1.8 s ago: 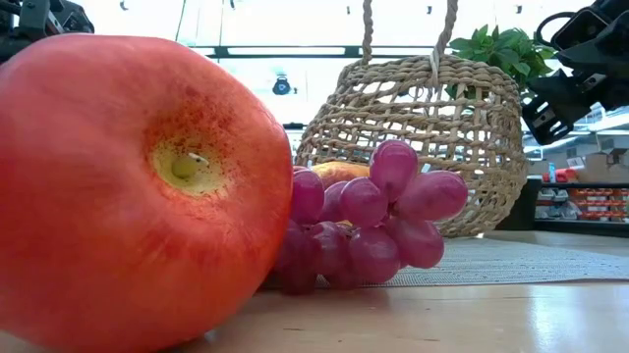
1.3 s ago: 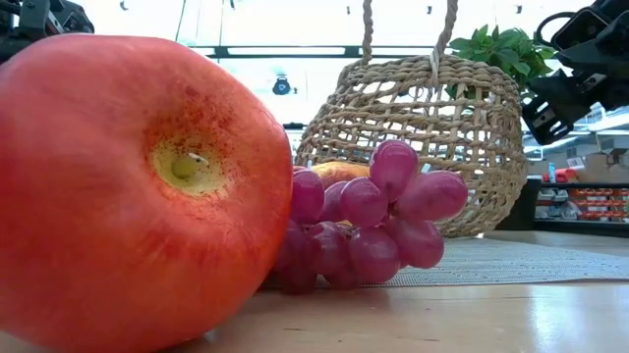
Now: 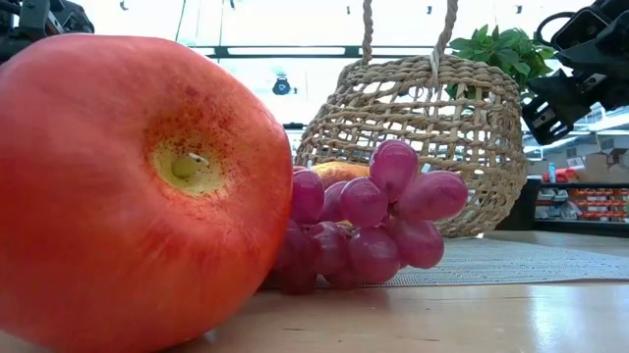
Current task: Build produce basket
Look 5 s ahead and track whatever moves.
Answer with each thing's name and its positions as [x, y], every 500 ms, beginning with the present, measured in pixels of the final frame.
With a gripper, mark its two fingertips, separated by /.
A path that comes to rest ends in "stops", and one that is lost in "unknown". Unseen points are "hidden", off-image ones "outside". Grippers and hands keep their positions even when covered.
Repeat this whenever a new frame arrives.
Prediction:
robot's right gripper: [553, 62]/[527, 86] [529, 66]/[509, 88] outside/[491, 14] [495, 5]/[485, 27] outside/[486, 1] outside/[487, 10] outside outside outside outside outside/[304, 15]

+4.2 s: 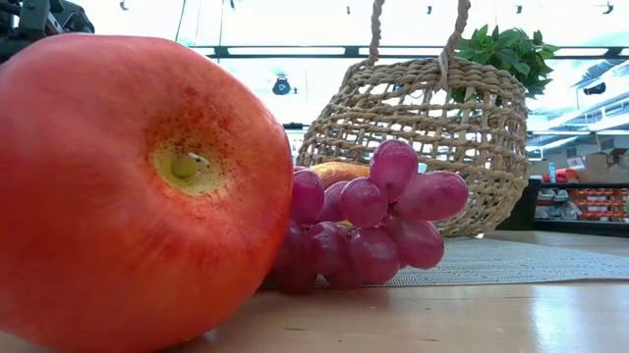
yellow-red peach: [340, 200] [340, 200] [340, 200] [340, 200] [340, 200] [340, 200] [345, 199] [331, 172] hidden hidden hidden
robot's right gripper: outside outside [380, 26]/[305, 32] [411, 148]/[315, 115] [402, 186]/[310, 147] [388, 200]/[291, 168] [400, 238]/[307, 209] [376, 227]/[295, 197] [305, 85]/[250, 59] outside outside

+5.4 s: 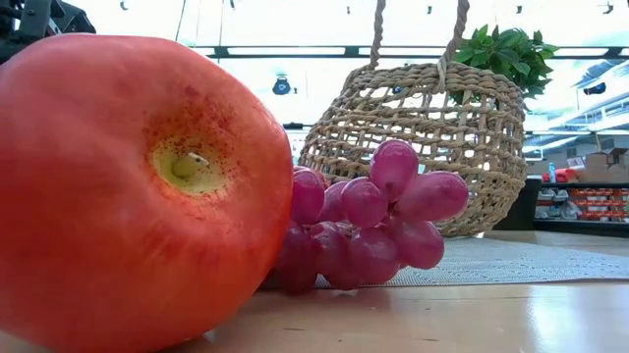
yellow-red peach: hidden hidden hidden [395, 0] [397, 11] [396, 17] [398, 8] [404, 5] [413, 8] [421, 2] [424, 0]
robot's right gripper: outside outside outside [410, 3]/[387, 0] [417, 32]/[380, 8] [415, 37]/[385, 16] [410, 30]/[400, 25] outside [410, 10]/[411, 21] outside/[417, 14] outside/[415, 13]

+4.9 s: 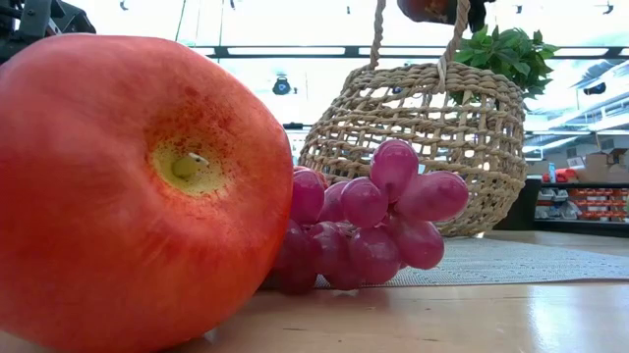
yellow-red peach: [424, 0] [425, 0] [422, 7] [417, 33] [404, 88] [394, 132] hidden hidden hidden hidden hidden
robot's right gripper: outside/[415, 13] outside/[409, 7] outside/[407, 12] [404, 24]/[418, 55] [391, 91]/[412, 108] [388, 146]/[404, 152] [392, 182]/[404, 185] [390, 154]/[406, 164] [350, 7]/[366, 37] outside/[319, 1] outside/[244, 9]

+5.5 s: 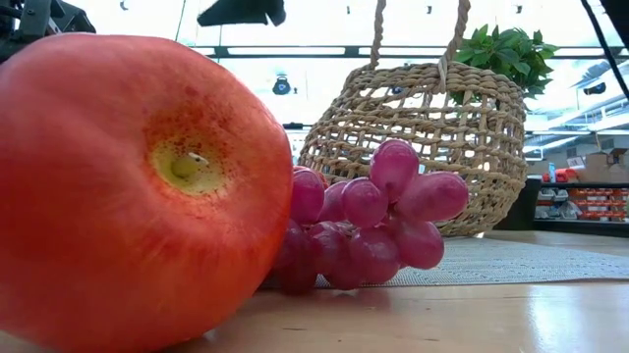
bunch of purple grapes: [359, 222] [359, 222] [359, 222] [359, 222] [364, 223] [377, 225] stops
robot's right gripper: outside/[198, 13] outside outside/[121, 16] outside/[92, 76] [16, 150]/[111, 162] [97, 197]/[151, 189] [137, 187]/[175, 176] [153, 112]/[191, 122] outside outside outside

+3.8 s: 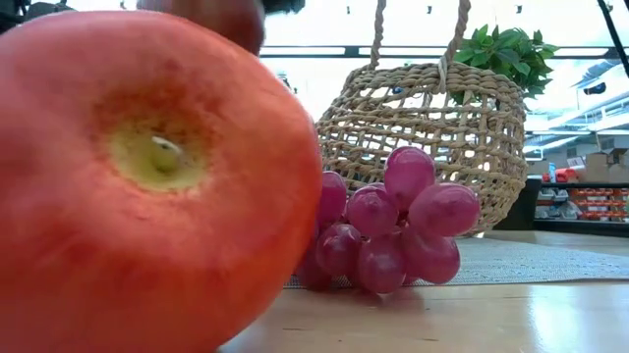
reddish peach: [200, 25] hidden hidden hidden hidden [387, 0] [396, 0] [409, 9] [427, 12] [442, 26] [450, 70]
robot's right gripper: outside/[203, 23] outside outside outside outside outside outside [407, 22]/outside [412, 18]/[403, 0] [436, 7]/[442, 6] [443, 96]/[456, 92]

